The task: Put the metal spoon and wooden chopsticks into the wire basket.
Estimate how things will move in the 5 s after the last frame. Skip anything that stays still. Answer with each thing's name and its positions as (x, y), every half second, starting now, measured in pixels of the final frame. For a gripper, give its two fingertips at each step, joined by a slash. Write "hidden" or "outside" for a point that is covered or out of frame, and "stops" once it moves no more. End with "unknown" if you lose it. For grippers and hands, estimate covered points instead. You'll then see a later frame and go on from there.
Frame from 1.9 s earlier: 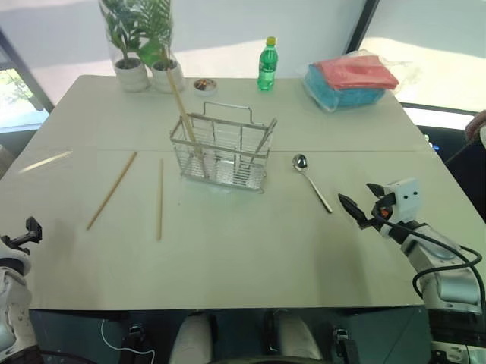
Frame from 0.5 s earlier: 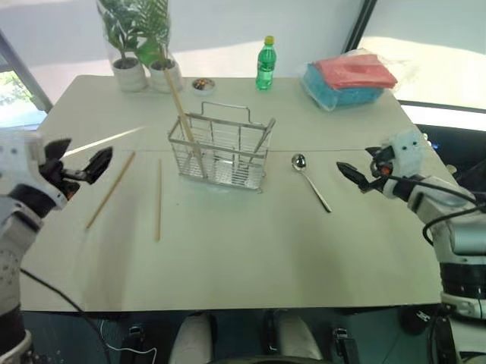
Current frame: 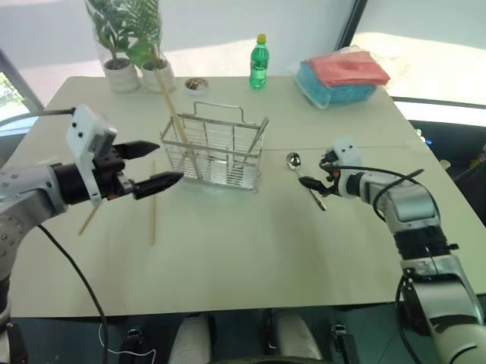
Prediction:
metal spoon: (306, 180) (305, 180) (311, 174) (283, 83) (249, 68) (233, 121) (236, 142) (240, 143) stops
left gripper: (160, 146)/(184, 174) (175, 154)/(194, 188) (178, 152)/(195, 186) (166, 127)/(190, 158) (153, 113)/(180, 143) (148, 105)/(176, 136) (142, 107)/(170, 135) (96, 127)/(127, 140) (94, 143)/(119, 151) (105, 156)/(121, 164) (117, 159)/(125, 164)
right gripper: (298, 179)/(321, 161) (286, 180)/(302, 161) (301, 171)/(311, 160) (276, 78)/(284, 74) (241, 65)/(248, 63) (229, 85)/(246, 81) (261, 43)/(281, 36) (276, 151)/(284, 128) (281, 183)/(288, 156) (287, 185)/(294, 159) (292, 185)/(300, 159)

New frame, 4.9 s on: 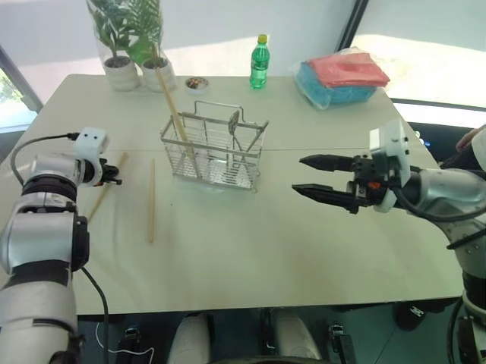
metal spoon: (240, 143) (243, 143) (245, 143) (248, 143) (248, 143) (248, 143) (248, 143) (244, 143) (249, 144) (251, 144) (247, 144)
wooden chopstick: (102, 193) (135, 160) (168, 127) (199, 115) (198, 116) (197, 117) (198, 118) (195, 118) (201, 118) (204, 117) (199, 117)
wooden chopstick: (153, 201) (156, 200) (158, 199) (160, 198) (160, 198) (159, 199) (160, 198) (149, 197) (121, 115) (157, 49) (197, 86)
left gripper: (111, 166)/(119, 171) (140, 131)/(148, 135) (168, 97)/(177, 99) (191, 72)/(210, 75) (169, 100)/(189, 107) (147, 128)/(167, 139) (146, 151)/(162, 162) (143, 162)/(152, 168) (105, 71)/(112, 75) (136, 4)/(145, 5) (185, 34)/(204, 36)
right gripper: (292, 186)/(299, 160) (294, 181)/(303, 157) (296, 177)/(307, 154) (299, 172)/(311, 149) (292, 168)/(304, 146) (285, 163)/(297, 142) (286, 161)/(298, 141) (289, 159)/(301, 140) (292, 162)/(304, 143) (295, 164)/(308, 146) (300, 160)/(315, 142)

